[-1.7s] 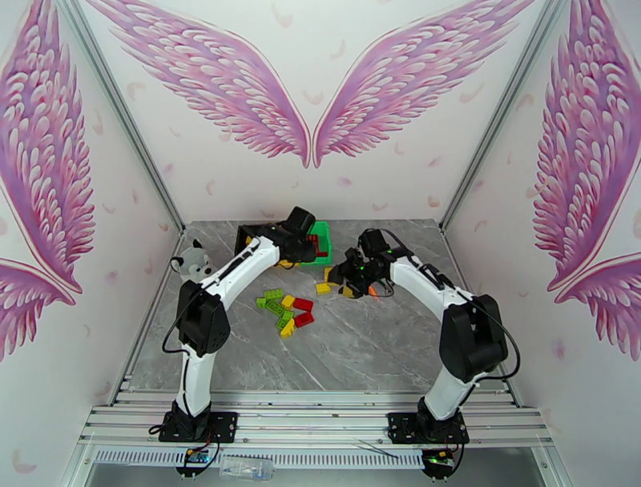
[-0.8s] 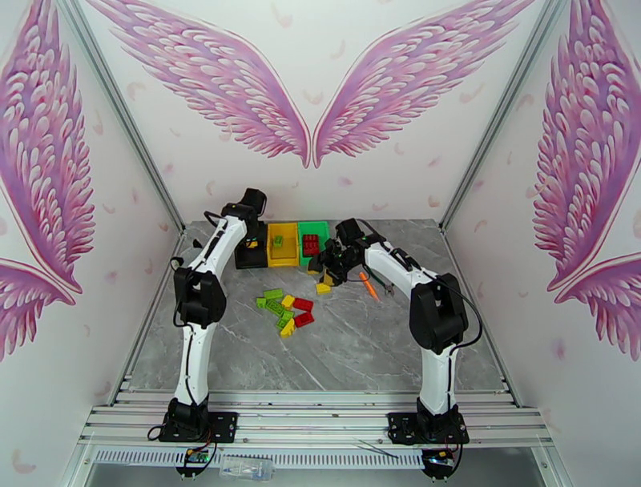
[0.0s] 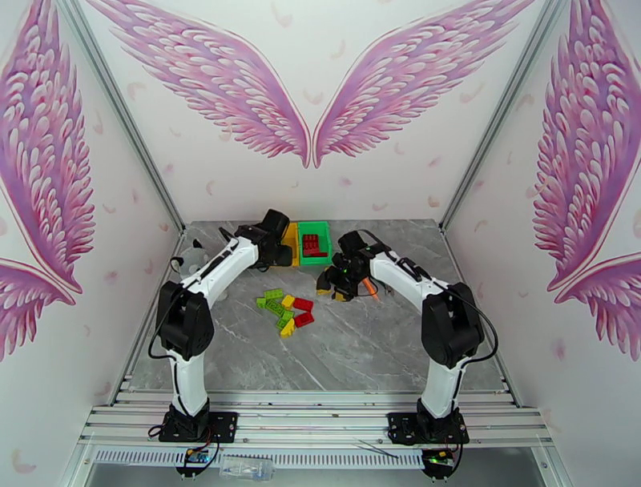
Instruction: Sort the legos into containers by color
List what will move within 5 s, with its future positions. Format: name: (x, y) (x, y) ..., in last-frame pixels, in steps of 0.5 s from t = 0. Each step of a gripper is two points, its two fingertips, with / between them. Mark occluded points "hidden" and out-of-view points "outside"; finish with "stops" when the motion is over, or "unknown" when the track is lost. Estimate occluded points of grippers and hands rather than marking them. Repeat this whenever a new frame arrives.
yellow lego brick: (287, 302) (287, 302) hidden (287, 302) (287, 302) hidden hidden (282, 297) hidden (247, 256) (247, 256)
left gripper: (266, 266)/(283, 266) (275, 291)/(292, 293) (278, 303)/(294, 306) (279, 303)/(294, 307) (279, 300)/(295, 304) (281, 301)/(294, 304) (281, 302)/(292, 305) (276, 295)/(288, 297) (241, 258)/(252, 258) (240, 252)/(255, 251) (253, 280)/(270, 280)
right gripper: (322, 292)/(340, 299) (332, 310)/(349, 317) (334, 317)/(352, 323) (334, 317)/(352, 323) (332, 312)/(350, 318) (331, 311)/(349, 317) (330, 309)/(348, 315) (319, 293)/(339, 302) (297, 266)/(314, 278) (301, 269)/(318, 280) (312, 293)/(331, 302)

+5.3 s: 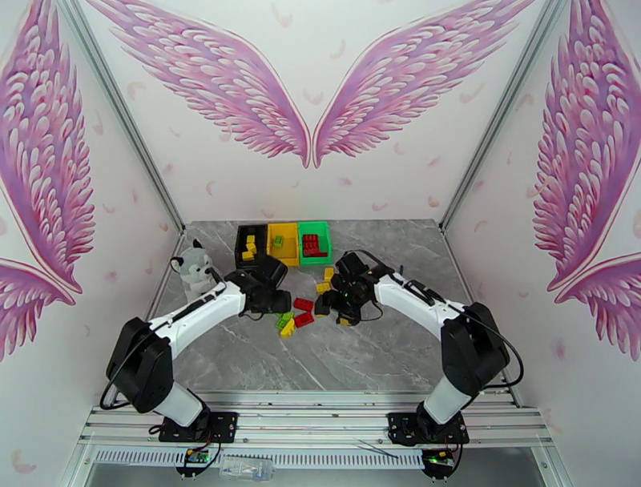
long yellow lego brick: (287, 329) hidden hidden (288, 330) (288, 330) (278, 312) (253, 266) (251, 248) (255, 256) stops
left gripper: (266, 310)/(283, 311) (276, 339)/(293, 342) (279, 338)/(296, 342) (281, 331)/(296, 334) (282, 329)/(295, 332) (272, 312)/(285, 313) (246, 267)/(259, 263) (242, 249)/(257, 242) (241, 265)/(257, 258) (243, 298)/(258, 288) (232, 296)/(248, 285)
right gripper: (322, 316)/(344, 323) (330, 326)/(354, 334) (332, 329)/(356, 336) (332, 328)/(356, 335) (329, 324)/(353, 331) (316, 307)/(337, 315) (293, 276)/(310, 286) (300, 268)/(317, 279) (310, 278)/(332, 286) (315, 286)/(340, 289) (312, 286)/(337, 288)

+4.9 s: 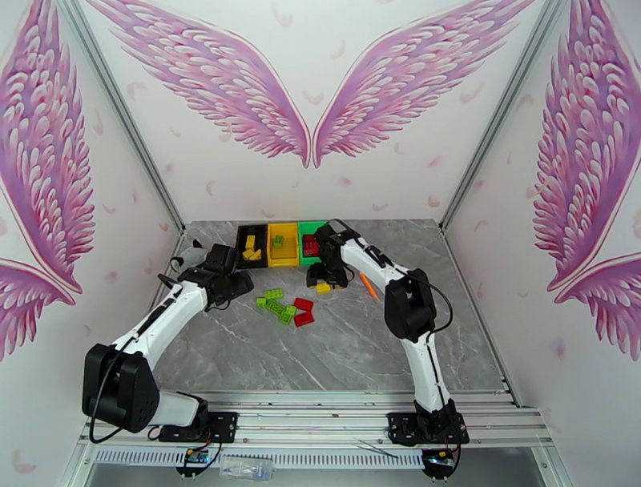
yellow lego brick: (322, 288) (322, 288) (322, 288) (322, 289) (294, 274) (271, 255) (258, 242) (260, 241) (261, 240) (260, 240) (253, 244)
left gripper: (231, 297)/(247, 286) (234, 294)/(250, 283) (238, 291)/(254, 279) (243, 288)/(259, 275) (247, 262)/(261, 247) (238, 256)/(250, 240) (236, 255)/(248, 238) (236, 256)/(248, 240) (240, 255)/(252, 239) (247, 254)/(259, 238) (243, 251)/(254, 234)
right gripper: (311, 286)/(338, 288) (313, 286)/(335, 288) (314, 287)/(333, 288) (314, 289)/(330, 288) (291, 270)/(302, 277) (273, 249)/(278, 261) (257, 229)/(265, 249) stops

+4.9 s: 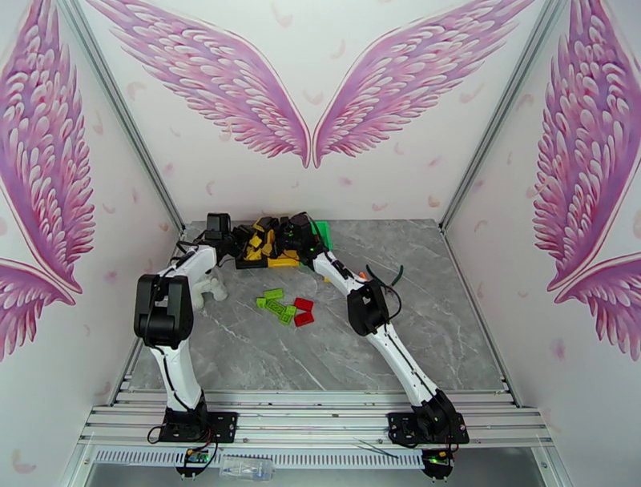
yellow lego brick: (255, 242) (245, 253) hidden (243, 256) stops
yellow lego brick: (329, 275) (329, 275) (329, 275) (329, 275) hidden hidden hidden hidden hidden (251, 243) (259, 249)
left gripper: (242, 252)/(252, 234) (247, 247)/(258, 231) (284, 259)/(296, 246) (315, 274)/(330, 271) (322, 278)/(337, 279) (324, 281)/(338, 283) (318, 274)/(330, 275) (312, 267)/(323, 267) (250, 249)/(261, 247) (242, 243)/(257, 240) (243, 251)/(260, 245)
right gripper: (256, 228)/(265, 251) (268, 225)/(279, 246) (324, 257)/(342, 273) (351, 286)/(377, 300) (359, 301)/(387, 316) (365, 312)/(395, 329) (357, 303)/(385, 319) (349, 295)/(375, 310) (317, 285)/(340, 295) (307, 282)/(333, 291) (306, 295)/(332, 299)

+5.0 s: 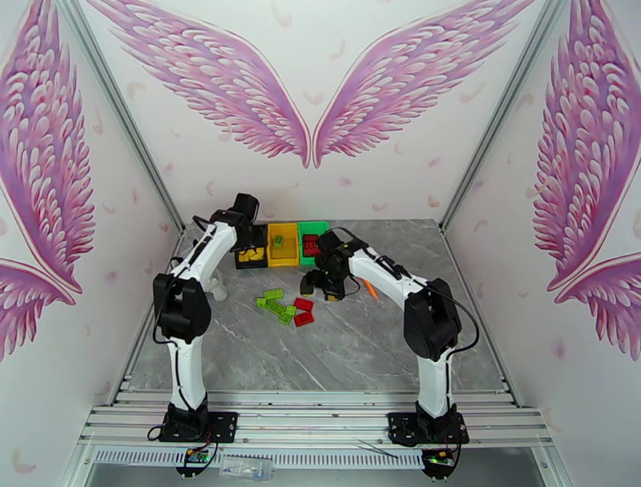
red lego brick: (303, 320) (303, 320) (304, 319) (306, 319) (319, 300) (319, 263) (313, 249) (312, 249) (312, 249) (312, 249) hidden
left gripper: (243, 251)/(260, 245) (243, 294)/(259, 282) (237, 316)/(252, 300) (238, 317)/(253, 301) (272, 306)/(286, 290) (289, 263)/(301, 244) (282, 259)/(294, 240) (266, 270)/(281, 252) (243, 310)/(257, 291) (238, 321)/(252, 302) (239, 319)/(253, 300)
right gripper: (306, 295)/(332, 299) (294, 322)/(325, 318) (293, 327)/(321, 319) (293, 323)/(317, 315) (308, 300)/(330, 298) (314, 257)/(330, 268) (311, 229)/(324, 249) (309, 247)/(330, 261) (307, 315)/(333, 311) (301, 311)/(323, 304) (295, 302)/(311, 297)

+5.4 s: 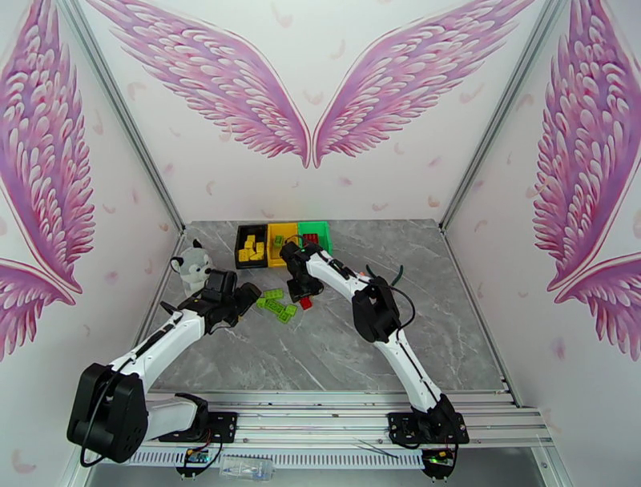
red lego brick: (304, 301) (316, 277) (324, 261) (323, 273) (327, 292) (327, 293) (329, 292) (326, 283) (315, 259) (309, 243) (309, 242)
left gripper: (240, 317)/(254, 298) (265, 287)/(278, 269) (286, 260)/(298, 242) (284, 251)/(296, 233) (269, 273)/(283, 255) (258, 294)/(272, 276) (257, 295)/(271, 277) (268, 283)/(282, 265) (284, 255)/(295, 236) (271, 258)/(284, 241) (258, 271)/(273, 256)
right gripper: (296, 301)/(311, 297) (309, 276)/(323, 274) (318, 251)/(331, 253) (317, 236)/(331, 247) (314, 259)/(334, 268) (316, 297)/(342, 297) (321, 296)/(340, 294) (321, 283)/(335, 284) (312, 253)/(324, 263) (308, 234)/(320, 250) (309, 232)/(322, 251)

